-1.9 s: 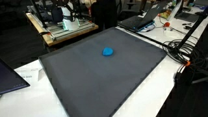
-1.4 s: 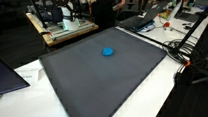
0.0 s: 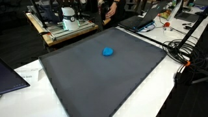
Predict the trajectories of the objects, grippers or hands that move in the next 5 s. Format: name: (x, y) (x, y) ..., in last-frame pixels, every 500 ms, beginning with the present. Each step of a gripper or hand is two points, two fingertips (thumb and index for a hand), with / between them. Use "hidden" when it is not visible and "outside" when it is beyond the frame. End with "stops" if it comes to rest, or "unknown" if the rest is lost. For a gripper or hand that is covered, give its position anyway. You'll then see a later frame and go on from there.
human hand on the right: (106, 15)/(106, 18) (108, 14)/(108, 18) (109, 15)/(108, 18) (107, 13)/(107, 17) (104, 14)/(105, 18) (103, 13)/(104, 17) (102, 12)/(104, 16) (104, 11)/(105, 16) (105, 10)/(106, 15) stops
gripper: (60, 21)/(76, 20) (89, 21)/(98, 16) (99, 12)/(106, 7) (100, 7)/(105, 2) (100, 7)/(105, 2) (100, 8)/(105, 2) (102, 8)/(105, 4) (104, 7)/(107, 4) (105, 7)/(108, 4) stops

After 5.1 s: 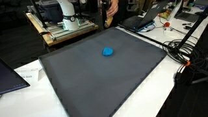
wooden hand roller: (108, 18) (108, 16) (104, 11) (106, 15) (107, 19) (109, 23) (114, 32) (116, 38) (117, 40) (117, 42) (118, 41)
human hand on the right: (107, 11)/(108, 16) (117, 14)/(117, 17) (118, 5)/(119, 7) (119, 5)/(120, 7) (120, 4)/(121, 7) (121, 4)/(122, 7) outside outside outside (126, 1)/(127, 3) (129, 3)/(131, 5)
human hand on the left: (102, 2)/(101, 5) (98, 2)/(96, 6) (92, 3)/(90, 7) (94, 3)/(92, 6) (96, 2)/(93, 5) (97, 2)/(95, 4) (98, 2)/(96, 5) (99, 2)/(97, 5) (100, 2)/(98, 5) stops
gripper: (106, 7)/(108, 5) (104, 4)/(107, 2) outside outside outside (107, 7)/(112, 7) (114, 19)/(119, 18) (117, 26)/(121, 26) (120, 29)/(123, 29) (123, 29)/(126, 30) (126, 29)/(127, 31)

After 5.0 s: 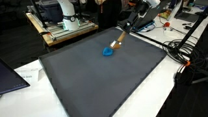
wooden hand roller: (118, 41) (121, 43) (123, 43) (123, 41) (120, 39) (115, 41) (110, 43) (105, 45) (103, 48) (103, 50) (102, 51)
human hand on the right: (129, 3)/(131, 5) (131, 7)/(134, 9) (125, 5)/(125, 7) (123, 4)/(123, 7) outside outside outside (122, 3)/(122, 6) stops
human hand on the left: (101, 2)/(99, 5) (101, 2)/(99, 4) (100, 2)/(98, 5) (98, 3)/(96, 5) (97, 3)/(95, 5) outside outside outside outside outside outside
gripper: (126, 29)/(127, 31) (129, 32)/(130, 34) (130, 30)/(132, 31) (128, 27)/(132, 27) (120, 25)/(127, 24) (111, 27)/(119, 25) (104, 31)/(111, 29) (97, 35)/(104, 33) (95, 38)/(102, 36) (96, 39)/(102, 38) (93, 41)/(100, 40)

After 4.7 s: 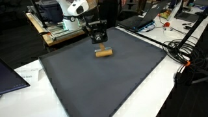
wooden hand roller: (103, 50) (101, 52) (100, 49) (100, 45) (106, 40) (110, 38) (110, 40) (112, 38) (114, 32) (111, 30) (113, 31)
gripper: (95, 40)/(102, 39) (91, 42)/(98, 40) (88, 41)/(95, 38) (90, 34)/(96, 31) (97, 29)/(102, 26) (102, 27)/(107, 24) (105, 28)/(109, 26) (105, 25)/(109, 24) (111, 17)/(115, 17) (109, 14)/(114, 14) (112, 17)/(118, 16)

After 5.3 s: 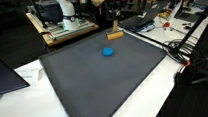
wooden hand roller: (115, 32) (114, 32) (113, 34) (110, 38) (107, 41) (106, 43) (106, 44) (107, 46) (107, 47) (107, 48) (106, 54)
gripper: (112, 17)/(119, 16) (112, 18)/(118, 17) (110, 19)/(117, 19) (106, 25)/(113, 24) (104, 28)/(110, 29) (103, 31)/(110, 32) (104, 33)/(110, 33) (104, 34)/(111, 35) (105, 36)/(111, 37) (104, 37)/(111, 38) (103, 42)/(110, 43)

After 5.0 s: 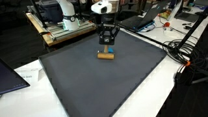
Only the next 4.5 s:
wooden hand roller: (106, 54) (106, 55) (106, 55) (109, 52) (108, 50) (107, 47) stops
gripper: (103, 42)/(110, 43) (103, 44)/(110, 44) (103, 43)/(110, 44) (106, 39)/(113, 40) (105, 36)/(111, 37) stops

